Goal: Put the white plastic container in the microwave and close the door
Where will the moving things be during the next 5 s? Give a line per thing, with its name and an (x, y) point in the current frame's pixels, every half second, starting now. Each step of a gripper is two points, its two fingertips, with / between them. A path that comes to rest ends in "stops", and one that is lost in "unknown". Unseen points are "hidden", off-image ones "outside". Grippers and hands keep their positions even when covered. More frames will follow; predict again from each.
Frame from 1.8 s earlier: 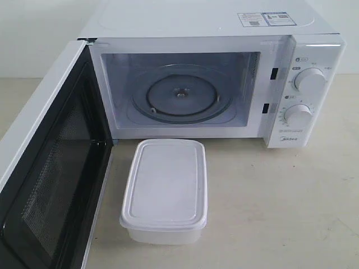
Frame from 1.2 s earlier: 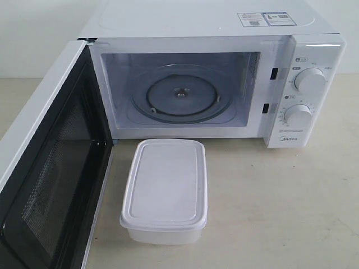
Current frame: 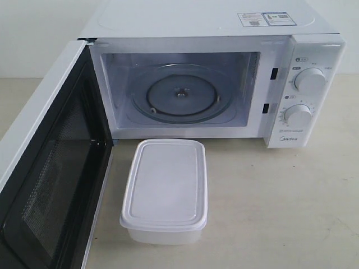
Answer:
robot's right gripper: outside outside outside (290, 137)/(290, 137) (248, 171)/(248, 171) (235, 177)/(235, 177) (210, 192)/(222, 204) (193, 189)/(208, 205) (193, 187)/(207, 203) (196, 190)/(205, 199) (199, 193)/(201, 195)

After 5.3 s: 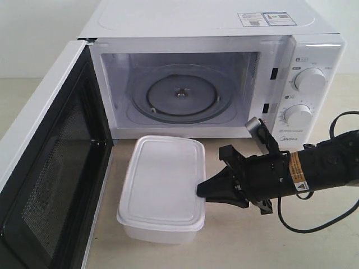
white plastic container: (162, 188) (161, 158) (151, 120) (186, 105) (192, 91) (188, 88) (183, 89) (179, 90) stops
robot's right gripper: (199, 194)/(201, 195) (197, 177)/(199, 179) (181, 143)/(182, 145) (193, 123)/(193, 124) (197, 104)/(197, 106) (181, 100)/(182, 101) (182, 96)/(183, 98) (177, 84)/(188, 107) (160, 118)/(160, 118) (165, 123)/(165, 123) (174, 107)/(174, 107)

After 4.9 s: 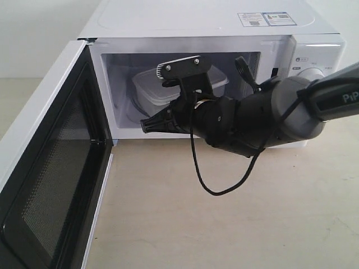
white plastic container: (179, 90) (179, 89) (178, 87) (179, 84) stops
robot's right gripper: (173, 110)/(173, 110) (176, 105)/(176, 105) (162, 92)/(162, 92) (184, 123)/(184, 123) (183, 111)/(183, 111) (217, 130)/(217, 130) (285, 134)/(285, 134) (305, 130)/(305, 130) (302, 137)/(302, 137) stops

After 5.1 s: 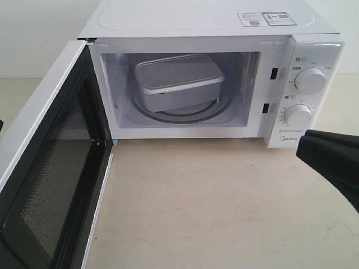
microwave door: (55, 164) (71, 165) (131, 156) (173, 139) (176, 126) (179, 114) (180, 108) (182, 100) (184, 96) (184, 93) (184, 93)
robot's left gripper: outside (11, 139)/(13, 138) (92, 156)/(93, 156) (60, 76)/(63, 76) outside outside outside outside stops
robot's right gripper: (302, 137)/(302, 137) (317, 109)/(317, 109) (335, 85)/(335, 85) (260, 139)/(260, 139) (218, 115)/(218, 115) (224, 98)/(224, 98) (252, 89)/(252, 89) (241, 82)/(241, 82) (252, 79)/(252, 79) (249, 61)/(249, 61) (231, 80)/(231, 80)

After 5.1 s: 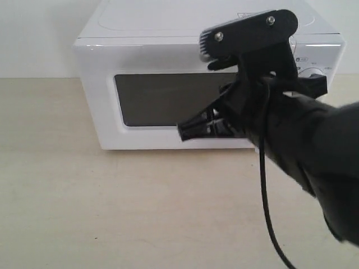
robot's right gripper: (225, 90)/(225, 90) (215, 126)/(215, 126) (232, 107)/(232, 107) outside outside outside outside outside outside stops

